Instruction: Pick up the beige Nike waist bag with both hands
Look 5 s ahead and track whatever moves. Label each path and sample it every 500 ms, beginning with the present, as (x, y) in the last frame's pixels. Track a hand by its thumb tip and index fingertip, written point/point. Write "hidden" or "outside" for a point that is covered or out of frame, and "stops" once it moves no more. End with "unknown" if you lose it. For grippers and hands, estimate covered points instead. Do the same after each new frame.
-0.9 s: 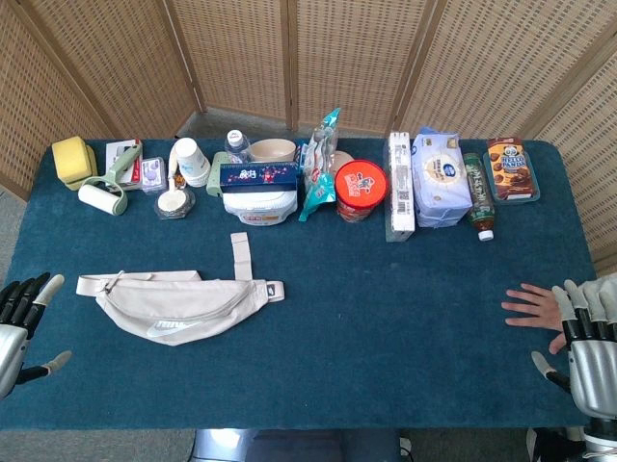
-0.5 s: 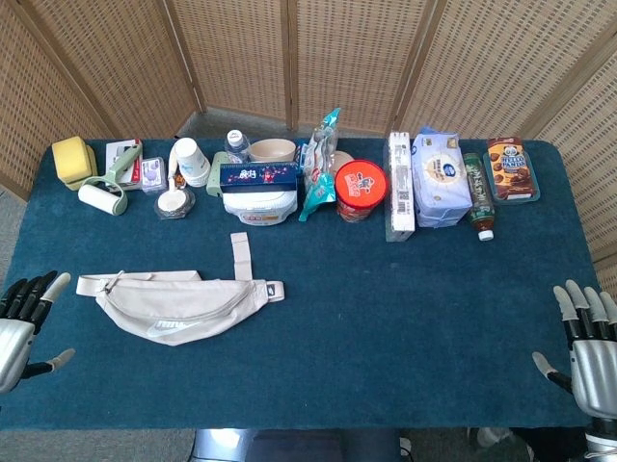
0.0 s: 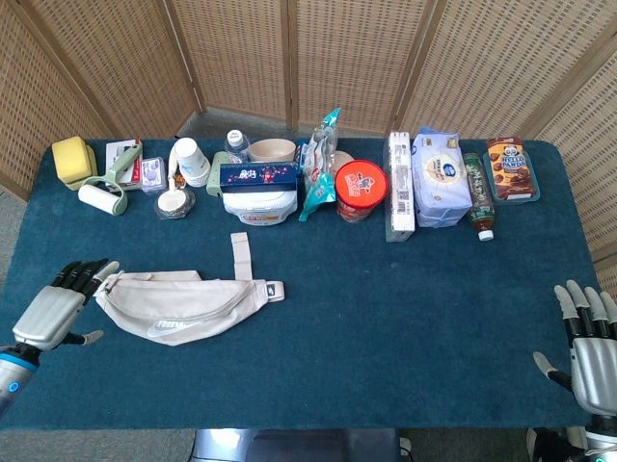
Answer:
beige Nike waist bag: (178, 304) (178, 304) (177, 304) (181, 303) (204, 304) (231, 306) (258, 309) (290, 317) (302, 322) (307, 327) (308, 321)
left robot hand: (101, 333)/(118, 264) (122, 326)/(142, 263) (131, 322)/(140, 285) (139, 319)/(145, 287) (173, 321)/(188, 287) (216, 321)/(235, 287) (259, 323)/(278, 288) (297, 331)/(317, 293) (320, 336)/(338, 298) (331, 338)/(348, 302) (326, 332)/(354, 279)
right robot hand: (535, 353)/(557, 287) (537, 353)/(561, 285) (535, 353)/(557, 287) (519, 357)/(533, 289) (480, 355)/(482, 287) (443, 358)/(434, 288) (423, 364)/(413, 292) (389, 367)/(382, 293) (361, 369)/(358, 291) (351, 366)/(348, 293) (354, 361)/(362, 293)

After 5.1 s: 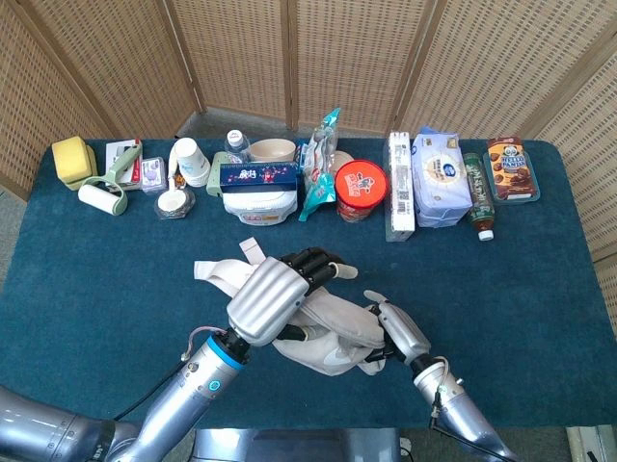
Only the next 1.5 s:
beige Nike waist bag: (308, 320) (312, 313) (318, 309) (324, 305)
left robot hand: (325, 331)/(356, 273) (281, 315)/(308, 228) (166, 298)/(177, 213) (79, 310)/(72, 229)
right robot hand: (355, 360)/(365, 293) (368, 353)/(379, 287) (381, 345)/(393, 277) (389, 338)/(406, 266)

